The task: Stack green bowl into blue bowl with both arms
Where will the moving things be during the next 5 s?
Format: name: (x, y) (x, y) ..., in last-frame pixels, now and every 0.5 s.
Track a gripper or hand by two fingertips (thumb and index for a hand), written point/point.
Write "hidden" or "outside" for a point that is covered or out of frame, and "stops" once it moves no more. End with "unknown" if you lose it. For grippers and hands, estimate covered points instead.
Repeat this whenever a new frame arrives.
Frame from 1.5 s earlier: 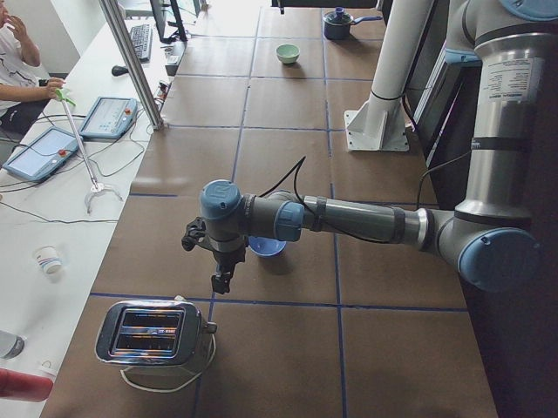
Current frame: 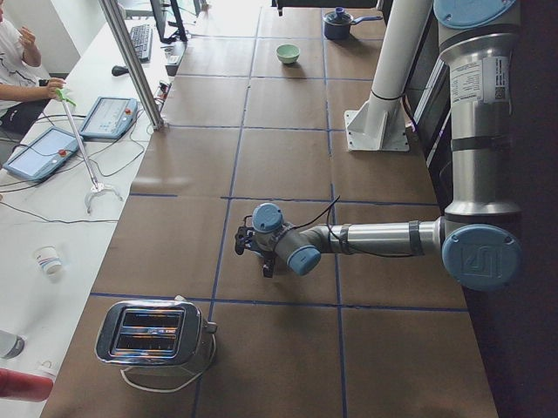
blue bowl: (267, 245) (257, 218) (247, 192) (249, 165) (263, 138) (274, 119) (274, 122) stops
left gripper: (268, 277)/(269, 268) (258, 244)/(260, 237) (248, 211)/(250, 206) (251, 180)/(253, 176) (267, 151)/(270, 148) (277, 132)/(279, 129) (269, 139)/(271, 136) (260, 150)/(261, 145) (225, 207)/(230, 205) (207, 263)/(215, 261) (214, 301)/(222, 297)
right gripper: (280, 16)/(281, 13) (280, 16)/(281, 13) (280, 16)/(281, 13) (280, 16)/(281, 13) (280, 16)/(281, 13) (279, 16)/(280, 13) (276, 16)/(277, 13) (274, 16)/(275, 13) (274, 21)/(275, 18) (275, 27)/(276, 24) (279, 35)/(280, 32)
hand on the left: (59, 88)/(64, 94) (59, 88)/(63, 94) (59, 88)/(63, 94) (58, 88)/(63, 94) (58, 88)/(62, 94) (58, 86)/(62, 92) (59, 81)/(64, 85) (60, 75)/(66, 78) (63, 62)/(70, 64) (69, 49)/(75, 51) (75, 45)/(79, 47)
hand on the right: (19, 37)/(21, 27) (34, 54)/(38, 49) (48, 72)/(56, 72) (55, 81)/(64, 83) (55, 81)/(63, 83) (55, 80)/(63, 82) (57, 74)/(64, 77) (59, 70)/(65, 73) outside outside outside

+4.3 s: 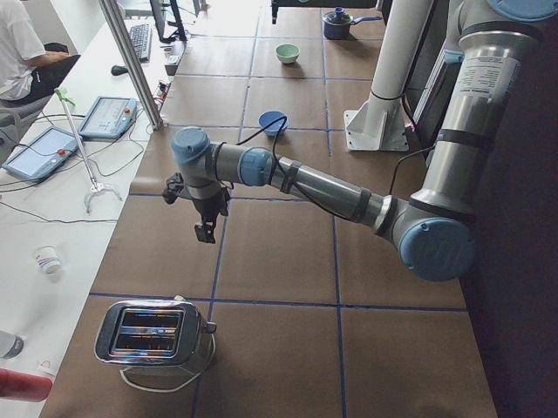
blue bowl: (274, 124) (274, 124) (274, 124) (274, 124) (274, 124) (274, 124) (274, 124) (274, 124) (274, 124) (274, 119) (274, 112)
green bowl: (288, 54) (288, 54) (288, 54) (288, 55) (286, 56) (271, 69) (259, 82) (265, 99) (272, 116) (274, 116) (274, 108)
left gripper: (204, 242)/(211, 241) (213, 295)/(220, 291) (214, 301)/(222, 297) (215, 301)/(222, 298) (215, 301)/(222, 298) (215, 300)/(223, 296) stops
right gripper: (274, 24)/(275, 21) (278, 32)/(279, 29) (281, 39)/(282, 36) (285, 46)/(286, 43) (286, 53)/(287, 50) (274, 64)/(275, 62) (264, 77)/(265, 74) (271, 93)/(272, 90) (277, 109)/(279, 105) (274, 109)/(276, 105) (266, 102)/(268, 98)
hand on the left: (65, 54)/(71, 56) (76, 42)/(79, 45) (71, 53)/(75, 56) (65, 68)/(70, 70) (59, 81)/(65, 84) (55, 88)/(60, 91) (51, 94)/(56, 97) (50, 96)/(55, 99) (48, 98)/(54, 101) (42, 82)/(47, 83) (33, 57)/(38, 54)
hand on the right: outside outside outside outside (59, 77)/(65, 80) (53, 84)/(59, 88) (49, 90)/(55, 94) outside outside outside outside

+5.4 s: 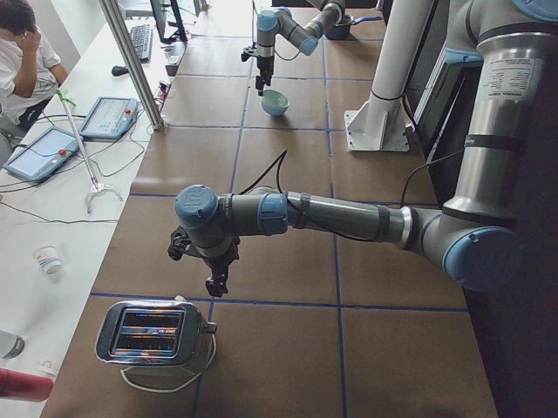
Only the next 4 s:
left gripper: (214, 296)/(222, 293) (218, 302)/(225, 298) (221, 307)/(229, 303) (225, 309)/(233, 305) (231, 307)/(238, 303) stops
right gripper: (260, 96)/(262, 91) (258, 67)/(259, 63) (256, 38)/(257, 34) (262, 20)/(263, 17) (276, 13)/(277, 11) (282, 10)/(283, 8) stops
hand on the left: (25, 37)/(31, 30) (25, 36)/(30, 29) (24, 35)/(30, 28) (21, 33)/(27, 26) (17, 29)/(22, 21) stops

